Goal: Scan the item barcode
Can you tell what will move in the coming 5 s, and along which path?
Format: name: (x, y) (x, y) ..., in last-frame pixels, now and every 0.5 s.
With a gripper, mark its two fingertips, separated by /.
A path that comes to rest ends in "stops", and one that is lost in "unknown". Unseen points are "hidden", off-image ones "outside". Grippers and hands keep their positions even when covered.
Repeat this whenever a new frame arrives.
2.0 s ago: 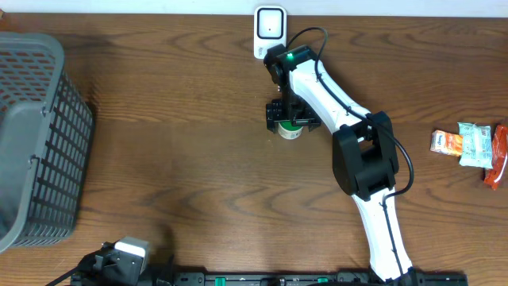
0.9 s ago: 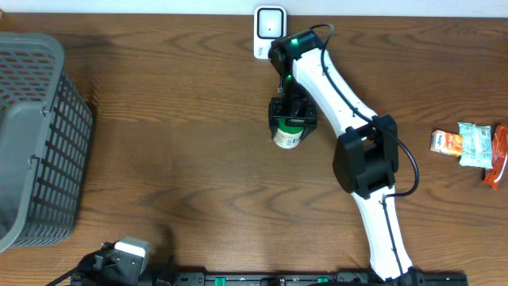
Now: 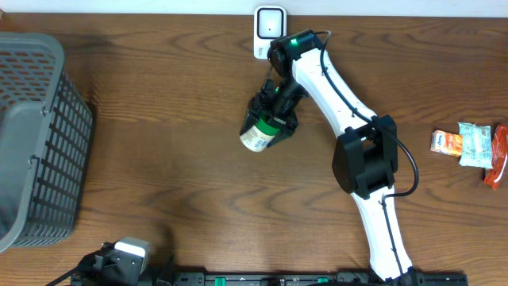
white jar with green lid: (261, 133) (239, 63) hidden hidden hidden hidden (437, 101) stops
robot's right gripper: (243, 134)/(264, 144) (218, 61)/(235, 66) outside/(288, 1) (269, 8)/(290, 13) (272, 10)/(294, 13) (398, 18)/(429, 22) (421, 91)/(443, 103) (431, 94)/(460, 116) (499, 37)/outside outside outside

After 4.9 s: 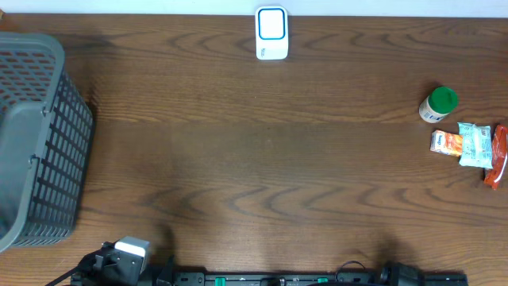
robot's left gripper: (122, 243)/(171, 258) (122, 243)/(171, 258) (122, 243)/(171, 258) (122, 243)/(171, 258) (122, 243)/(171, 258) (122, 243)/(171, 258) (122, 243)/(171, 258) (124, 186)/(176, 206) (146, 161)/(190, 179) (132, 161)/(172, 161) (131, 164)/(171, 161)
robot's right gripper: outside outside (439, 228)/(487, 241) (414, 156)/(459, 164) (379, 158)/(422, 163) stops

